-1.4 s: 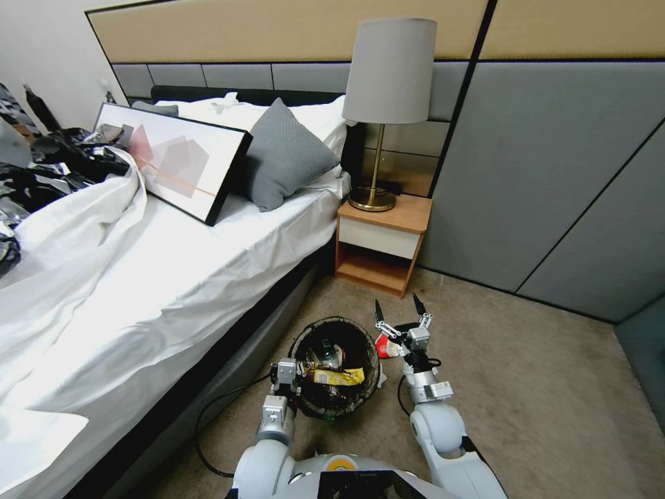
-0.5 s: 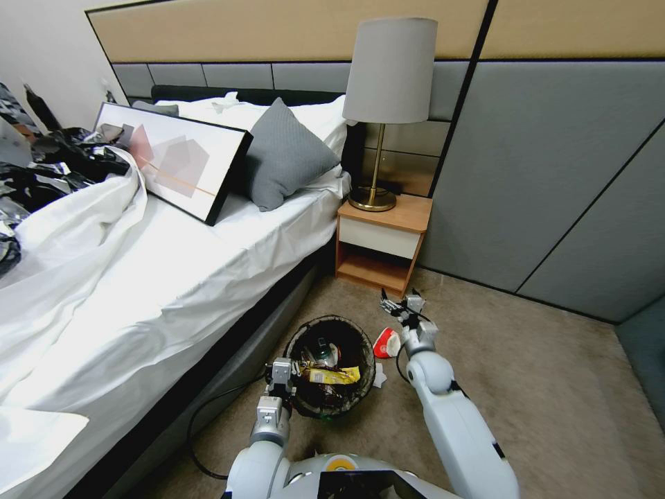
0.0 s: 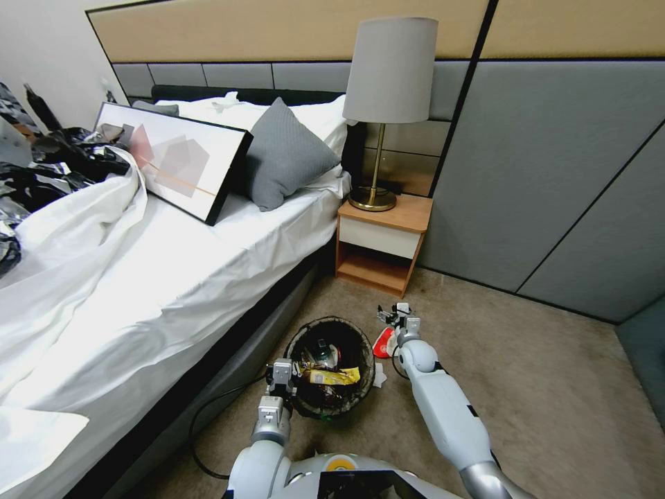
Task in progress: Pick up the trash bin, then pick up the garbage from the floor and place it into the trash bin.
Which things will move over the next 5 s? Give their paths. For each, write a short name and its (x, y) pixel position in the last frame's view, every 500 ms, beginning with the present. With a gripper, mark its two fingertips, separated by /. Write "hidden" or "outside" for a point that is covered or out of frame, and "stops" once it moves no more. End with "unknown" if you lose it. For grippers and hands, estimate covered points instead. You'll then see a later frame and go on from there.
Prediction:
crushed red paper cup: (388, 344) (388, 345) (388, 346) (388, 347) (388, 347) (388, 346) (383, 317) (372, 288) (354, 307) (345, 335) (341, 345)
robot's right gripper: (404, 309)/(380, 309) (408, 328)/(385, 328) (408, 338)/(385, 338) (400, 345)/(383, 345) (395, 345)/(388, 344) (396, 344)/(393, 344) (394, 311)/(391, 311) (383, 273)/(380, 274) (363, 296)/(359, 298) (355, 322)/(352, 324) (353, 330)/(347, 333)

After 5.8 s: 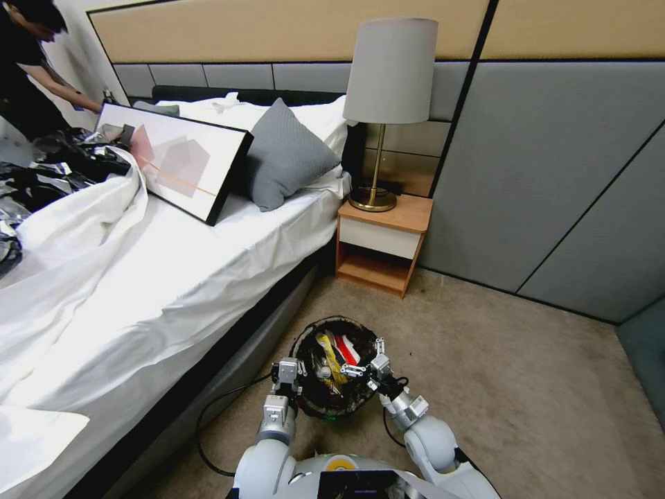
black-lined trash bin: (335, 368) (332, 368) (329, 367) (328, 365) (323, 359) (317, 357) (320, 359) stops
crushed red paper cup: (346, 350) (345, 353) (342, 353) (341, 351) (334, 345) (328, 342) (331, 345) stops
robot's left gripper: (299, 347)/(300, 347) (299, 347)/(300, 347) (295, 347)/(295, 347) (294, 345)/(294, 345) (286, 340)/(286, 340) (279, 338)/(279, 338) (282, 340)/(282, 340) stops
robot's right gripper: (360, 329)/(332, 349) (363, 318)/(333, 339) (432, 282)/(392, 289) (438, 305)/(399, 309) (425, 293)/(391, 295) (383, 334)/(359, 338) (380, 356)/(358, 364) (384, 366)/(363, 374) (384, 367)/(364, 375) (378, 380)/(369, 383) (374, 381)/(374, 381)

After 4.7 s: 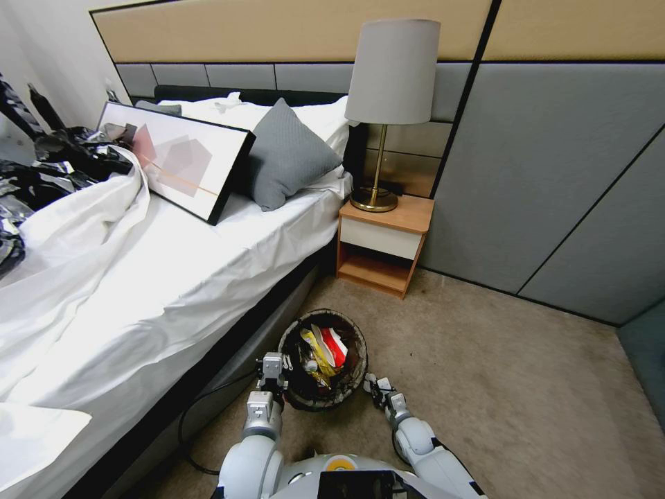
crumpled white tissue: (371, 384) (372, 382) (384, 361) (381, 308) (346, 307) (316, 353) (317, 356) (326, 354) (334, 352) (339, 351) (340, 351)
robot's right gripper: (375, 381)/(370, 383) (374, 380)/(374, 380) (384, 362)/(383, 362) (400, 279)/(400, 279) (341, 312)/(341, 312) (316, 356)/(316, 356) (317, 350)/(317, 350) (325, 341)/(322, 343) (336, 334)/(318, 347) (344, 334)/(317, 354) (349, 332)/(321, 352)

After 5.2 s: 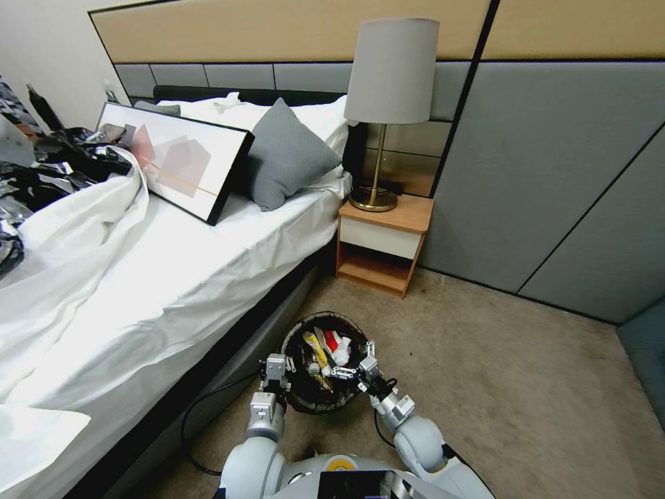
black-lined trash bin: (325, 363) (324, 364) (323, 365) (323, 365) (324, 365) (326, 370) (331, 374) (332, 381) stops
crushed red paper cup: (336, 347) (335, 349) (334, 350) (334, 350) (334, 349) (338, 355) (346, 357) (347, 364) (346, 366) stops
crumpled white tissue: (341, 350) (343, 356) (345, 361) (346, 362) (347, 362) (350, 368) (355, 372) (355, 381) (354, 384) stops
robot's right gripper: (351, 331)/(323, 351) (355, 332)/(328, 352) (365, 325)/(335, 344) (448, 314)/(408, 318) (458, 323)/(419, 325) (458, 316)/(419, 317) (458, 309)/(419, 309) (455, 308)/(416, 309) (451, 308)/(413, 309) stops

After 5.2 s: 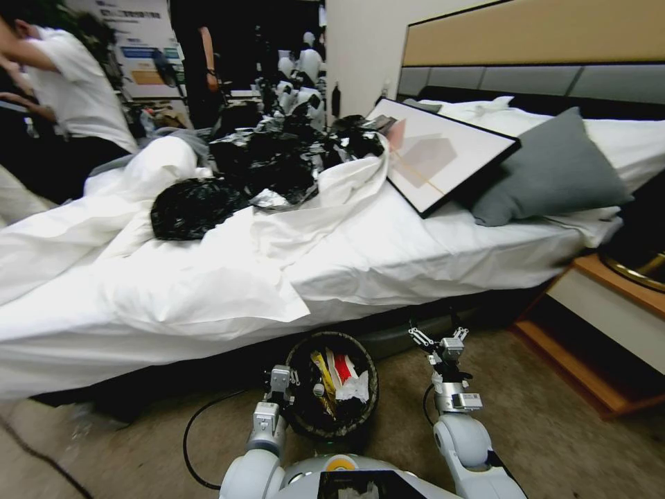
black-lined trash bin: (331, 387) (331, 385) (330, 383) (329, 382) (330, 380) (330, 379) (330, 378) (329, 377) (331, 377) (323, 372) (315, 367)
crushed red paper cup: (345, 371) (344, 368) (342, 365) (341, 362) (341, 362) (341, 361) (341, 361) (341, 361) (343, 360) (335, 357) (327, 354)
crumpled white tissue: (353, 388) (353, 384) (353, 381) (352, 377) (353, 378) (353, 379) (353, 378) (353, 377) (355, 378) (347, 370) (338, 362)
robot's left gripper: (292, 354)/(293, 354) (293, 355)/(293, 355) (293, 354)/(293, 354) (293, 354)/(293, 354) (293, 355)/(294, 355) (294, 355)/(295, 355) (294, 354)/(294, 354) (293, 354)/(294, 354) (296, 353)/(296, 353) (294, 350)/(294, 350) (279, 343)/(279, 343)

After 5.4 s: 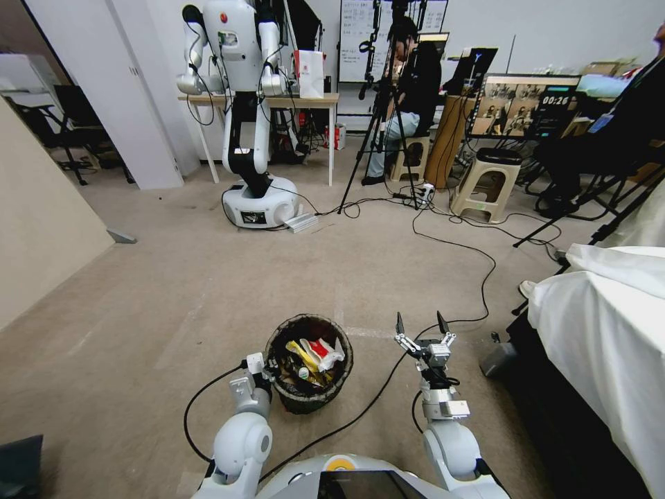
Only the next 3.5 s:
crumpled white tissue: (331, 356) (326, 353) (324, 351) (322, 349) (320, 347) stops
robot's left gripper: (273, 353)/(273, 353) (272, 357)/(272, 357) (270, 360)/(274, 359) (264, 360)/(284, 353) (257, 355)/(286, 347) (247, 329)/(283, 328) (248, 324)/(285, 325) (250, 322)/(287, 325)

